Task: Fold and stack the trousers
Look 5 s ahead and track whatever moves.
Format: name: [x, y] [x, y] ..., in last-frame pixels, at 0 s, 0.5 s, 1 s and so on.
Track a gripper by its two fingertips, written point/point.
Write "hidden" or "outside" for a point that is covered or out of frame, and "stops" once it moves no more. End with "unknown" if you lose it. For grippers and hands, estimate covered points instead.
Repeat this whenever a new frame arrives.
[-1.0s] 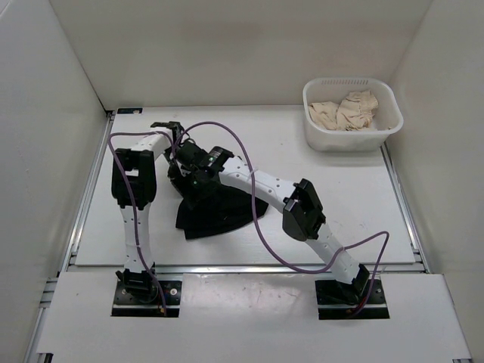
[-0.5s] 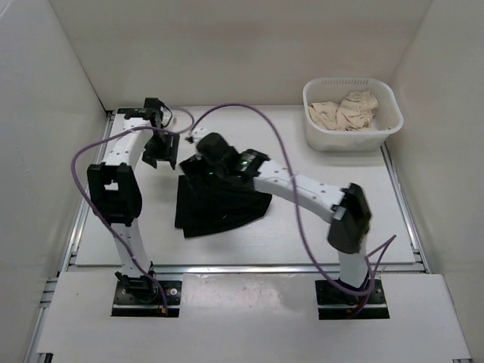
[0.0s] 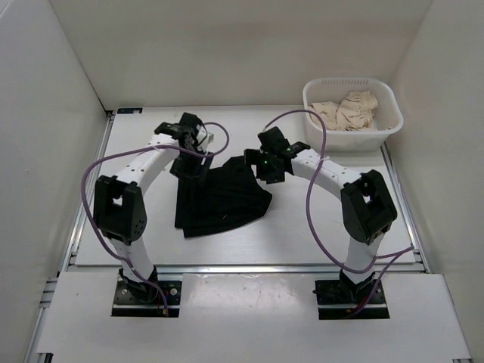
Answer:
black trousers: [219, 200] [219, 200] [214, 202] [194, 219] [194, 219] [194, 218] [196, 215] [196, 218] [203, 212] [222, 196] [223, 196]
robot's left gripper: [185, 181]/[203, 185] [203, 195]/[203, 195] [187, 223]/[187, 223] [170, 203]/[192, 211] [155, 203]/[176, 201] [176, 192]/[176, 192] [134, 187]/[134, 187] [132, 217]/[145, 211] [160, 218]/[163, 217] [165, 187]/[176, 184] [187, 227]/[200, 226]
robot's right gripper: [243, 181]/[265, 182] [244, 191]/[265, 193] [242, 204]/[264, 204] [243, 208]/[266, 207] [228, 205]/[248, 204] [232, 221]/[238, 221] [236, 227]/[237, 227] [227, 225]/[244, 223] [233, 206]/[233, 206] [255, 192]/[255, 192] [256, 191]/[256, 191]

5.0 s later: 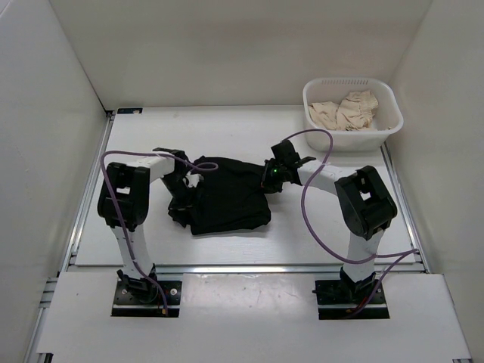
black trousers: [223, 196] [225, 194] [214, 186] [206, 188] [200, 190] [202, 196] [206, 199] [207, 201] [207, 201] [224, 200] [245, 197]
robot's left gripper: [186, 226]/[200, 225] [205, 216]/[205, 216] [185, 166]/[185, 166] [168, 215]/[168, 215] [164, 217]/[164, 217] [167, 225]/[167, 225] [170, 228]/[172, 228] [169, 231]/[178, 228] [153, 220]/[170, 213] [143, 218]/[160, 209] [143, 218]/[160, 209]
robot's right gripper: [255, 191]/[256, 191] [254, 188]/[261, 192] [255, 185]/[274, 194] [246, 185]/[265, 192] [223, 189]/[223, 189] [239, 216]/[239, 216] [246, 216]/[246, 216] [247, 191]/[266, 193] [239, 195]/[242, 196] [265, 196]/[265, 196] [283, 180]/[303, 186]

